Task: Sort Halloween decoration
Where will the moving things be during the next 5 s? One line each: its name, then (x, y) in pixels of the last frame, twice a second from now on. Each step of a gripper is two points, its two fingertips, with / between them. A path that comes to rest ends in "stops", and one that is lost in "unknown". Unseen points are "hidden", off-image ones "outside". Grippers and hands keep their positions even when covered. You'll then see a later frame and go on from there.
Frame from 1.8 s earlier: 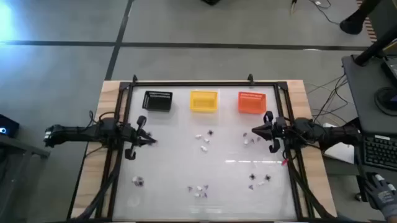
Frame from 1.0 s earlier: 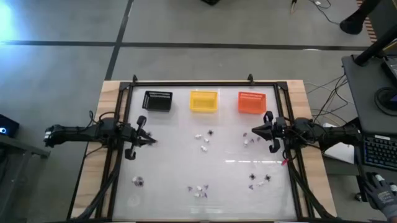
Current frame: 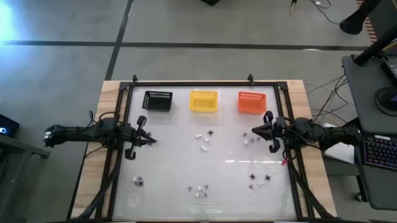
robot's left gripper: (156, 142)/(156, 142) (156, 142)/(156, 142) (156, 142)/(156, 142) (156, 142)/(156, 142) (156, 142)/(156, 142) (156, 142)/(156, 142) (155, 141)/(155, 141) (155, 140)/(155, 140) (155, 137)/(155, 137) (154, 135)/(154, 135) (155, 119)/(155, 119)

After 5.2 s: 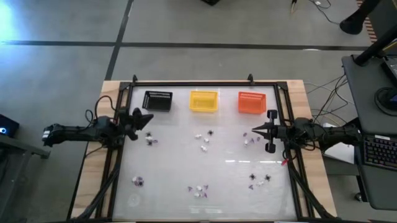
robot's left gripper: (154, 116)/(154, 116) (153, 114)/(153, 114) (153, 114)/(153, 114) (154, 114)/(154, 114) (150, 111)/(150, 111) (140, 106)/(140, 107) (150, 110)/(151, 111) (145, 113)/(146, 115) stops
robot's right gripper: (249, 132)/(249, 131) (249, 131)/(249, 130) (249, 130)/(249, 130) (249, 127)/(249, 127) (253, 118)/(253, 117) (249, 117)/(249, 112) (246, 114)/(248, 108) (249, 121)/(252, 117) (245, 125)/(249, 123) (245, 128)/(250, 128) (245, 131)/(250, 131)

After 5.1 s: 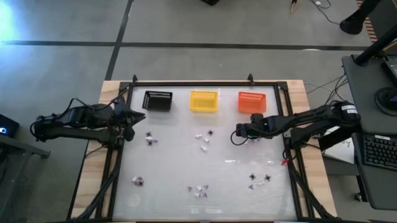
robot's right gripper: (244, 131)/(249, 132) (243, 133)/(248, 133) (244, 133)/(247, 134) (245, 133)/(246, 134) (245, 133)/(246, 134) (245, 134)/(246, 134) (244, 120)/(244, 120) (252, 105)/(252, 105) (254, 100)/(255, 100) (252, 98)/(255, 98) (251, 98)/(254, 98)

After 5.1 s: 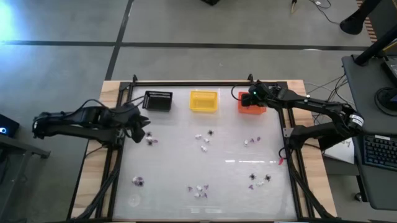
robot's left gripper: (149, 120)/(151, 122) (150, 126)/(151, 127) (150, 131)/(151, 133) (150, 138)/(151, 139) (150, 139)/(151, 140) (149, 137)/(150, 139) (150, 138)/(150, 139) (150, 140)/(150, 140) (153, 141)/(153, 141) (153, 134)/(153, 134) (155, 135)/(155, 135)

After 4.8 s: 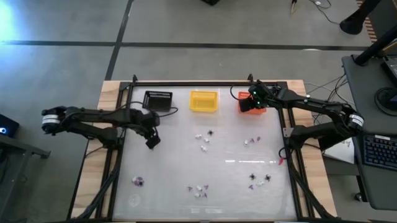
robot's left gripper: (154, 134)/(154, 134) (154, 134)/(155, 136) (156, 134)/(156, 134) (163, 115)/(163, 115) (158, 97)/(158, 97) (160, 101)/(160, 102) (160, 100)/(161, 102) (158, 101)/(160, 103) (162, 102)/(164, 105) stops
robot's right gripper: (247, 103)/(250, 102) (247, 103)/(250, 102) (247, 103)/(250, 102) (247, 103)/(250, 102) (246, 104)/(248, 103) (246, 104)/(248, 103) (245, 104)/(248, 103) (241, 107)/(243, 106) (230, 115)/(231, 113) (219, 116)/(220, 113) (211, 125)/(212, 120)

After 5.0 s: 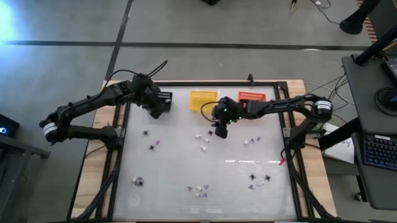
black spider decoration: (210, 133) (210, 133) hidden hidden hidden hidden hidden hidden hidden (205, 105) (205, 105)
robot's left gripper: (161, 102)/(163, 105) (161, 102)/(163, 105) (161, 103)/(163, 105) (161, 103)/(163, 105) (161, 103)/(163, 105) (161, 103)/(163, 105) (161, 103)/(163, 105) (161, 102)/(163, 105) (161, 104)/(163, 107) (164, 115)/(165, 118) (166, 128)/(167, 132)
robot's right gripper: (211, 125)/(212, 120) (209, 134)/(209, 129) (210, 134)/(211, 129) (211, 131)/(211, 131) (210, 129)/(210, 129) (205, 113)/(205, 113) (210, 100)/(210, 100) (207, 100)/(208, 100) (206, 101)/(209, 98) (211, 103)/(214, 100) (213, 123)/(215, 119)

